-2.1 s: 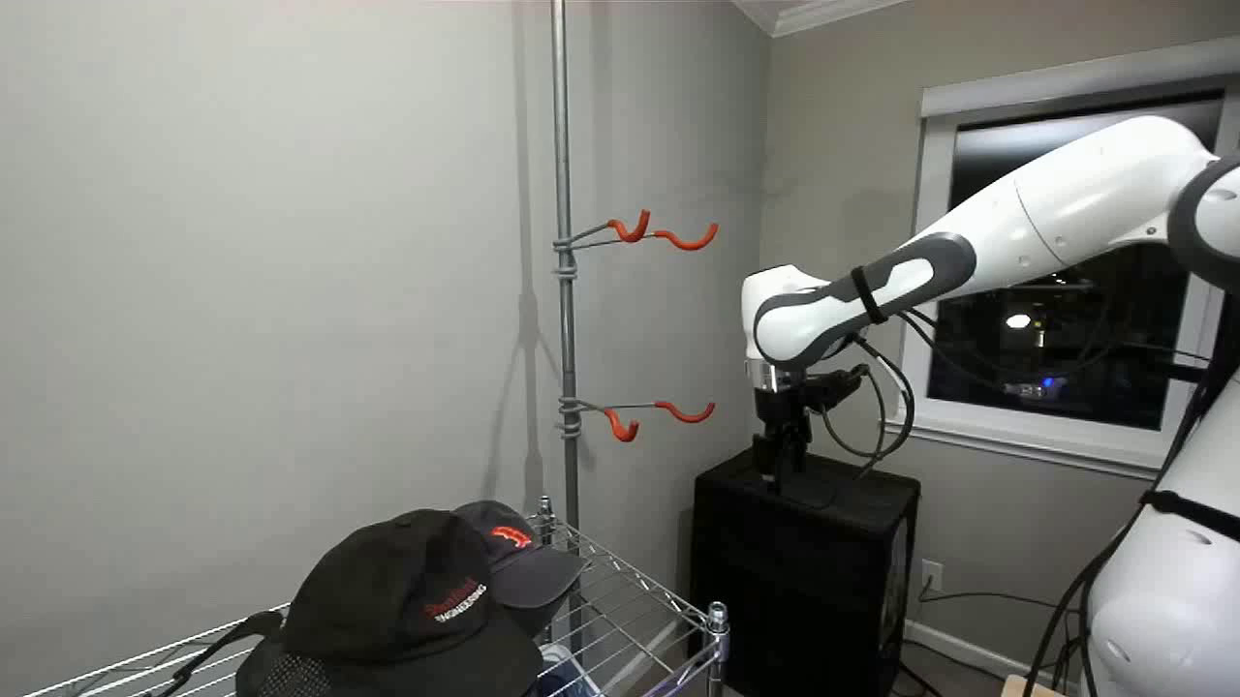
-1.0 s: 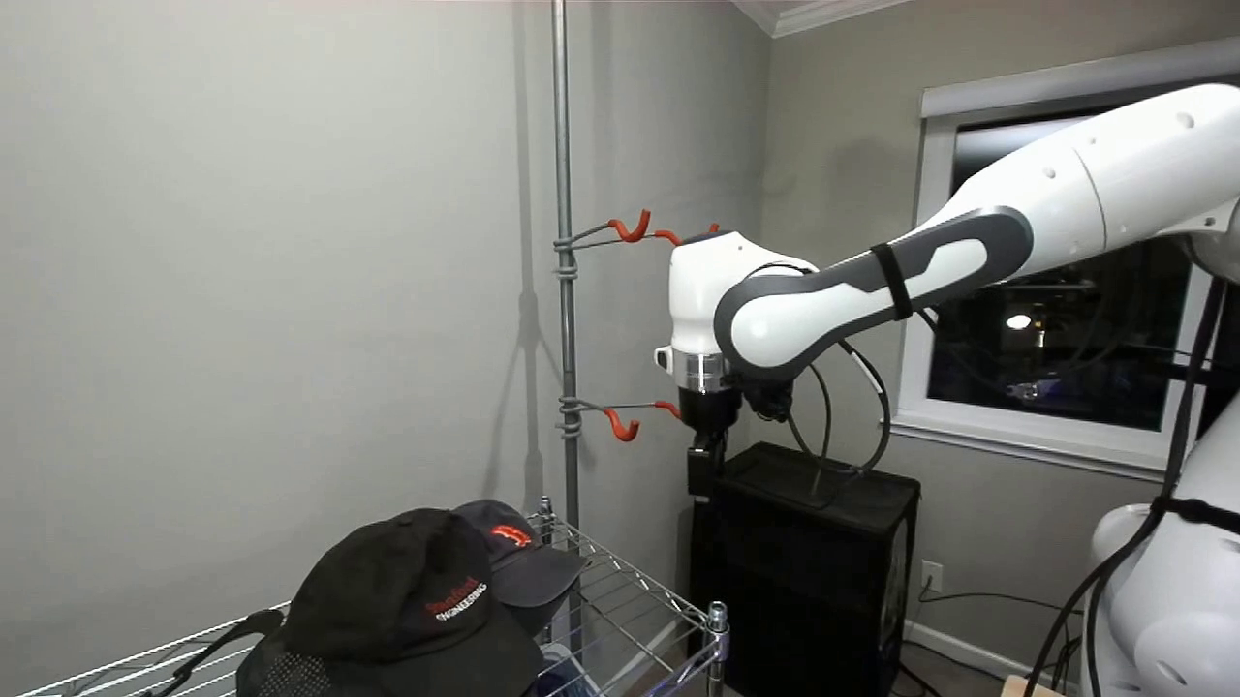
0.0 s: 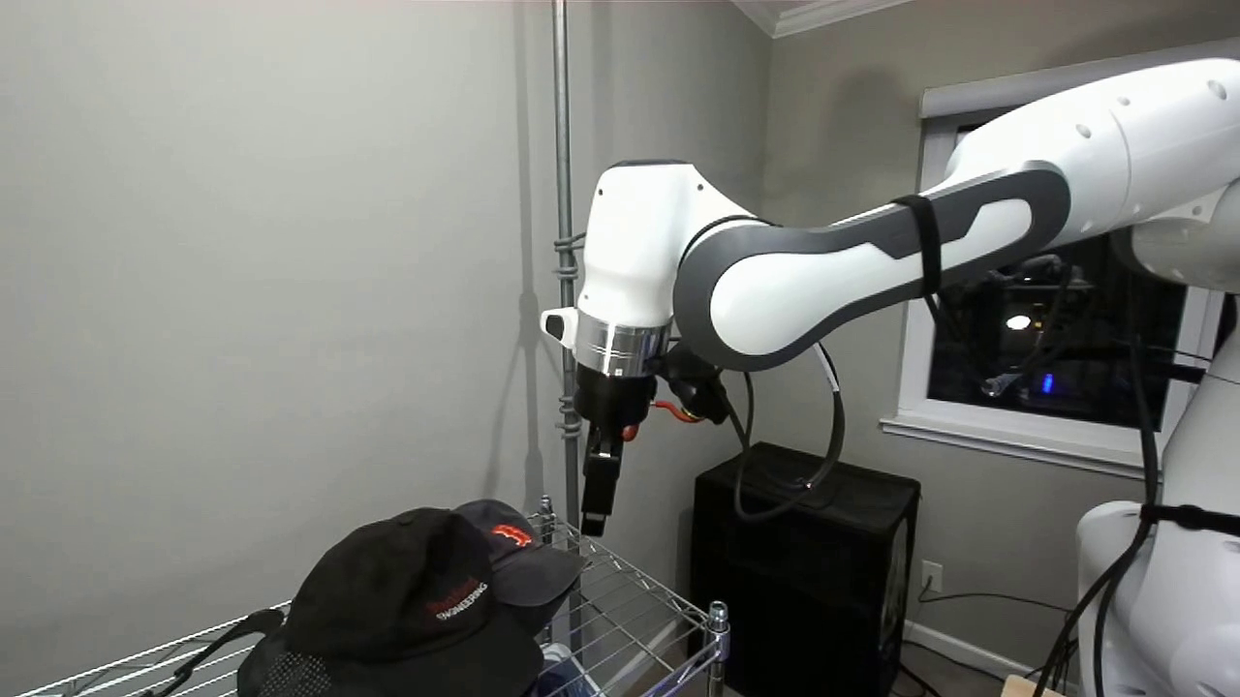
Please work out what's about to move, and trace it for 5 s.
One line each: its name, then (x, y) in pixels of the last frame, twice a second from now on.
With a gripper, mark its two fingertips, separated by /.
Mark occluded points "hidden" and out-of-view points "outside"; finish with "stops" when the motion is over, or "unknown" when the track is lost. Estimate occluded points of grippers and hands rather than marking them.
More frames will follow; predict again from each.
black cap with red and white lettering: (411, 598) (411, 598) (411, 598) (411, 598) (411, 599) (411, 602) (421, 584) (459, 522) (519, 466) (633, 437) (705, 432)
gripper: (599, 478)/(592, 529) (595, 476)/(588, 528) (509, 470)/(495, 521) (456, 495)/(441, 545) (446, 507)/(430, 556) (438, 540)/(430, 570) (432, 544)/(431, 548) (449, 456)/(449, 457) (523, 402)/(523, 403) (638, 376)/(638, 377) (707, 381)/(707, 382)

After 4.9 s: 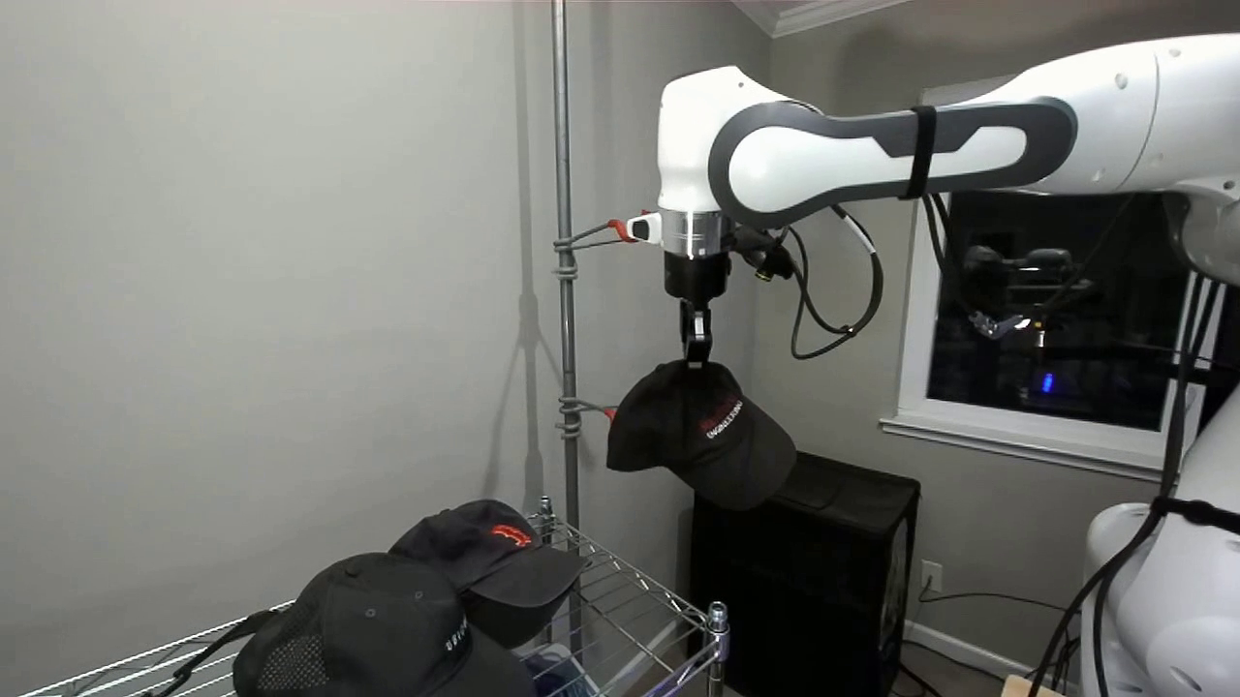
black cap with red and white lettering: (701, 432) (714, 432) (728, 432) (744, 426) (765, 409) (744, 389) (723, 386) (719, 414) (724, 425) (723, 473) (691, 472)
gripper: (695, 379)/(695, 380) (719, 387)/(720, 388) (722, 389)/(722, 390) (760, 367)/(760, 368) (788, 362)/(788, 362) (751, 357)/(751, 357) (734, 350)/(733, 350) (729, 383)/(728, 383) (732, 392)/(731, 392) (732, 390)/(730, 392) (735, 377)/(722, 385)

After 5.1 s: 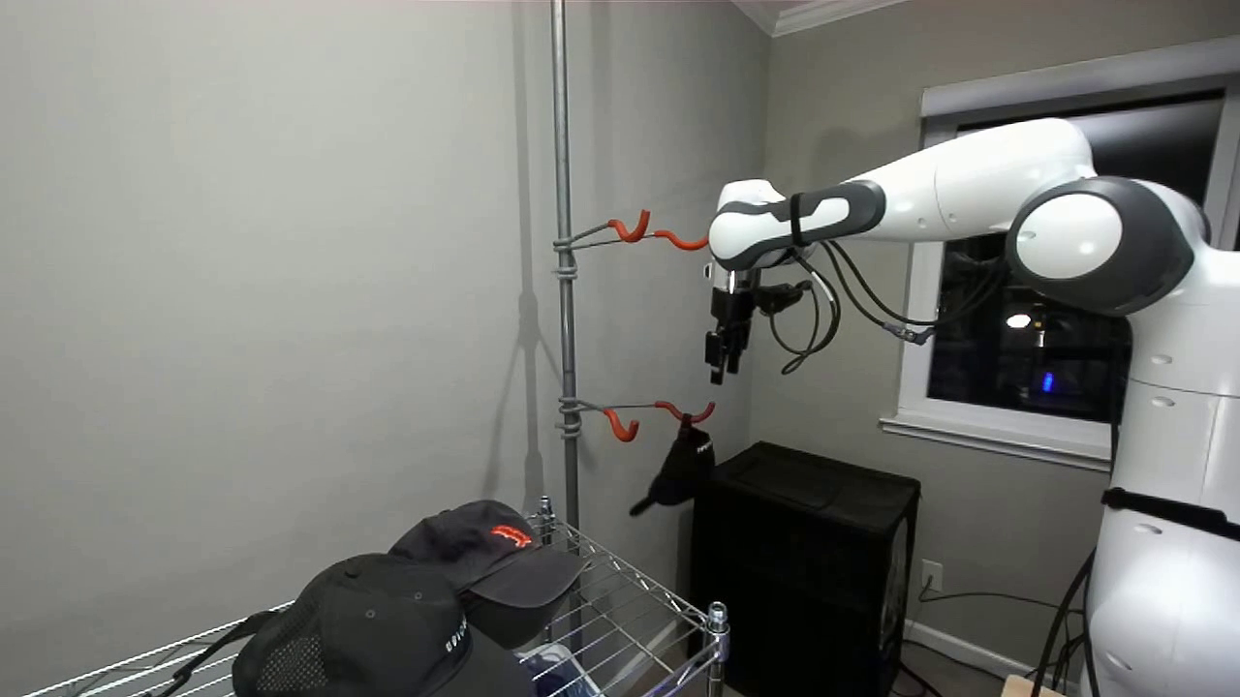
gripper: (733, 373)/(718, 383) (728, 359)/(709, 373) (725, 348)/(711, 364) (719, 357)/(714, 380) (639, 402)/(647, 437) (566, 425)/(568, 460) (502, 460)/(501, 499) (475, 485)/(467, 526) (484, 485)/(473, 525) (488, 493)/(474, 529) (485, 511)/(478, 528)

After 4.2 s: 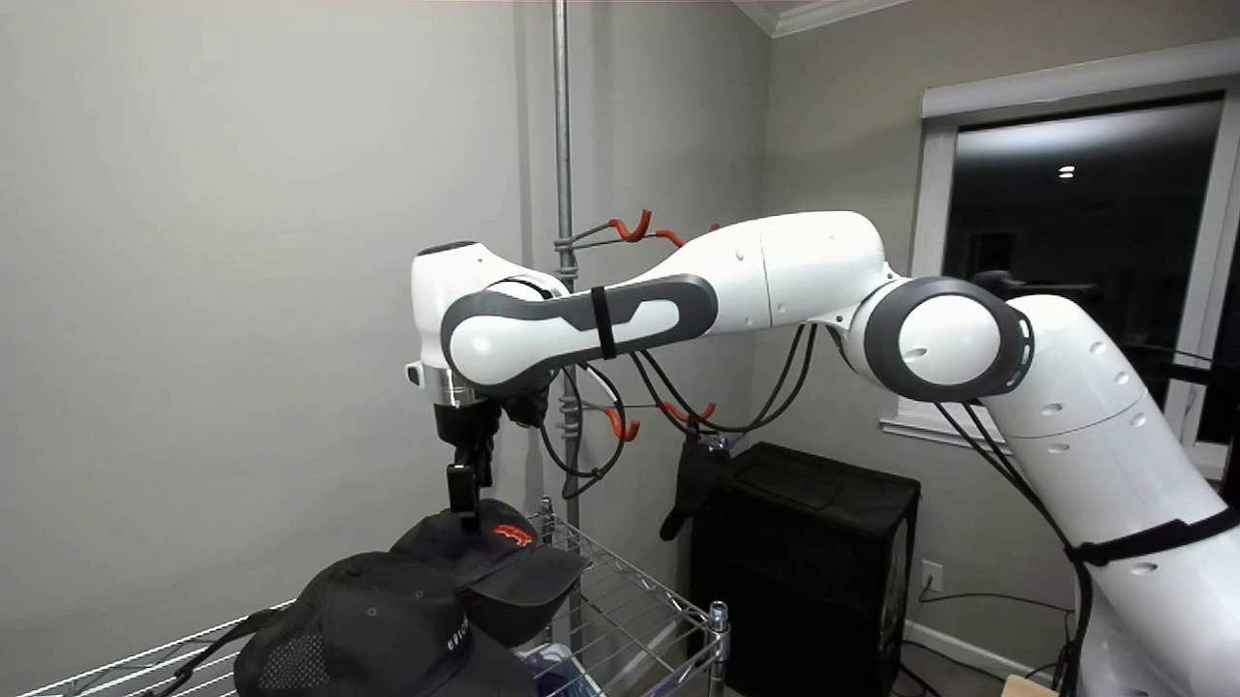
gray cap with red B logo: (484, 554) (484, 549) (483, 545) (485, 522) (504, 455) (554, 378) (626, 308) (696, 287) (717, 296) (716, 265) (715, 234)
gripper: (486, 486)/(474, 525) (486, 502)/(475, 531) (485, 513)/(481, 522) (486, 496)/(485, 498) (513, 413)/(512, 414) (557, 344)/(556, 345) (641, 270)/(640, 271) (713, 254)/(712, 255) (727, 269)/(725, 270) (740, 261)/(738, 262) (747, 217)/(745, 218)

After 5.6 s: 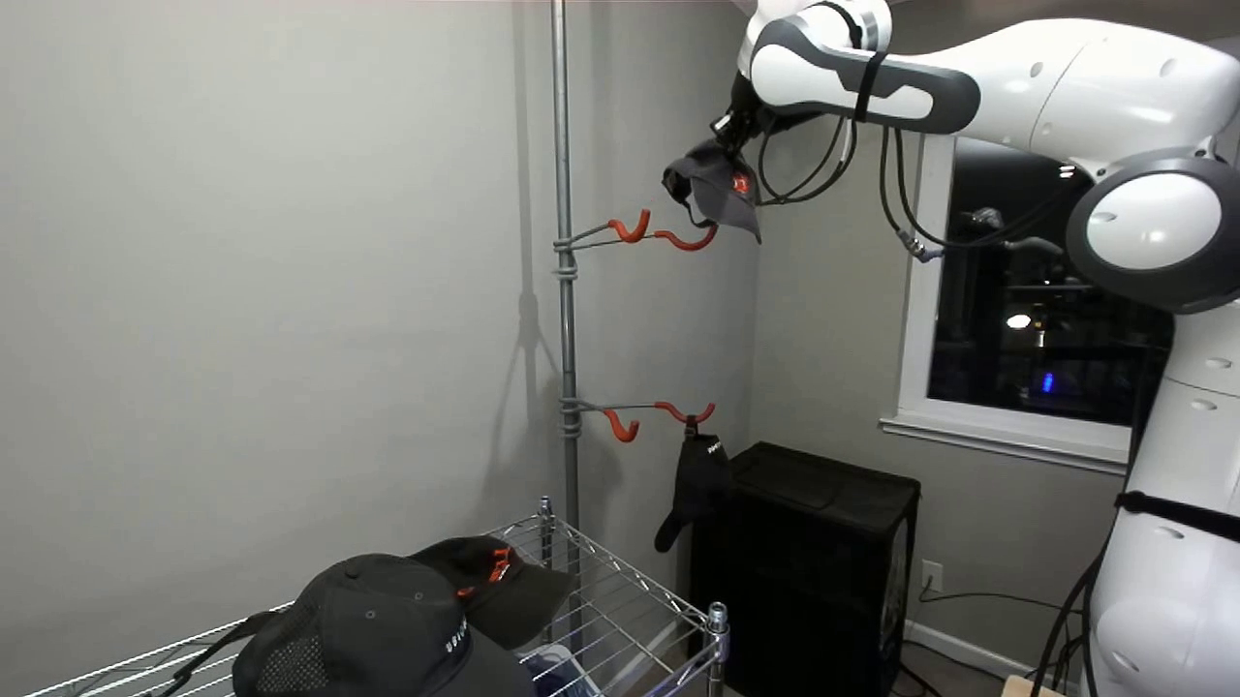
gray cap with red B logo: (713, 186) (716, 169) (699, 230) (694, 261) stops
gripper: (732, 156)/(730, 157) (735, 137)/(733, 138) (715, 201)/(714, 202) (715, 212)/(708, 216) (722, 196)/(699, 211) (719, 172)/(687, 191) (716, 145)/(687, 164) (665, 174)/(646, 200) (624, 244)/(615, 278) (612, 297)/(609, 335) (604, 343)/(604, 383)

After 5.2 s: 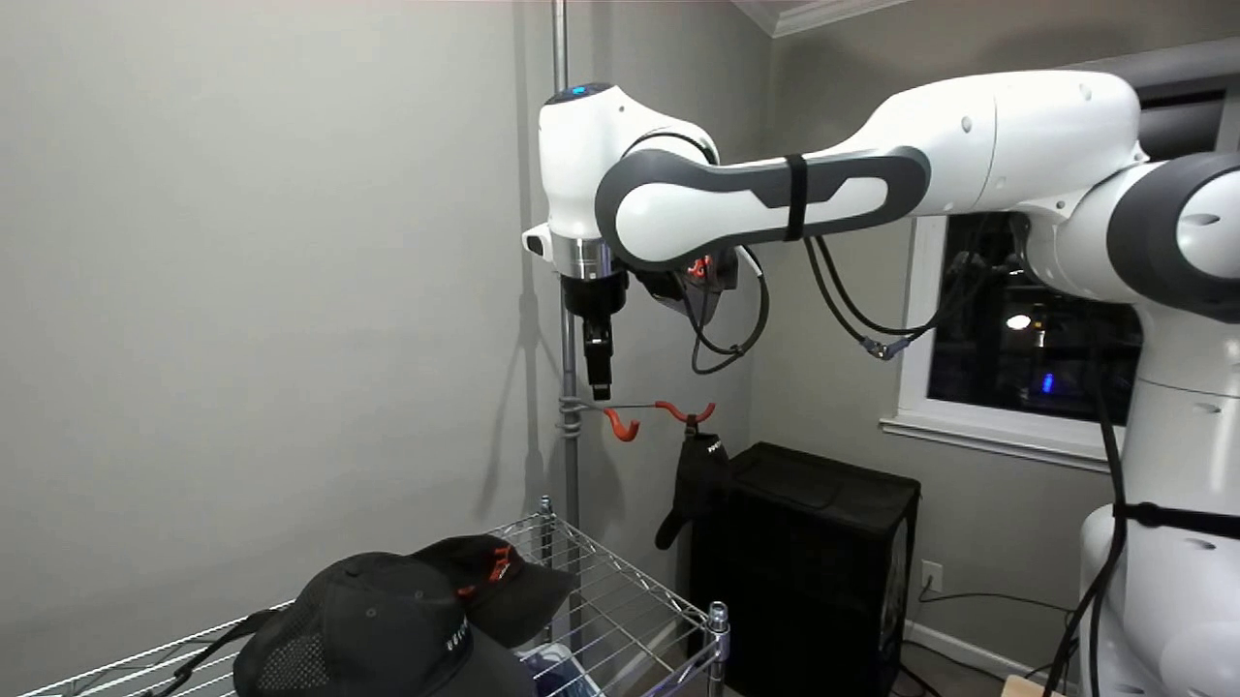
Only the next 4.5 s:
gripper: (602, 354)/(602, 395) (599, 363)/(600, 403) (579, 383)/(585, 421) (527, 418)/(535, 459) (519, 420)/(526, 460) (519, 420)/(526, 460) (480, 447)/(479, 489) (428, 496)/(411, 542) (375, 525)/(349, 575) (384, 547)/(357, 595)

